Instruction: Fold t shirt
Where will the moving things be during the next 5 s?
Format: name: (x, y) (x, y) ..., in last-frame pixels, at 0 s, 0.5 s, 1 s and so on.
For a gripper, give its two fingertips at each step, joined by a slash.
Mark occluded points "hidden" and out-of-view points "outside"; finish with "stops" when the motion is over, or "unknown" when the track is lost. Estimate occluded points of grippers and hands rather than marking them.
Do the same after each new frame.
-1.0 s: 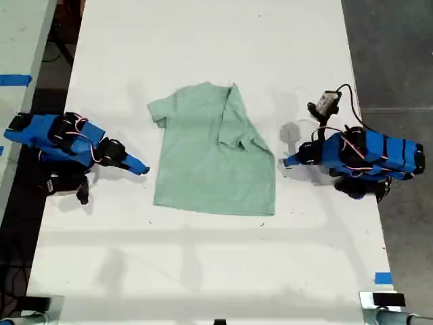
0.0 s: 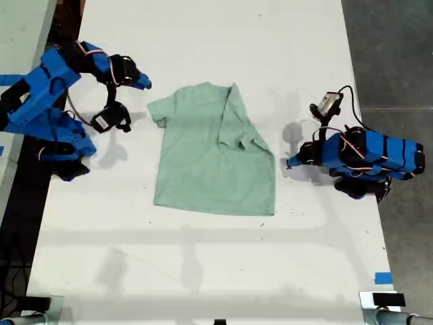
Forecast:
robot's left gripper: (148, 88)/(149, 88) (151, 90)/(159, 91) (150, 96)/(156, 97) (154, 98)/(160, 99) (154, 102)/(154, 102) (195, 97)/(195, 97) (212, 121)/(218, 122) (159, 68)/(159, 68) (154, 137)/(154, 137) stops

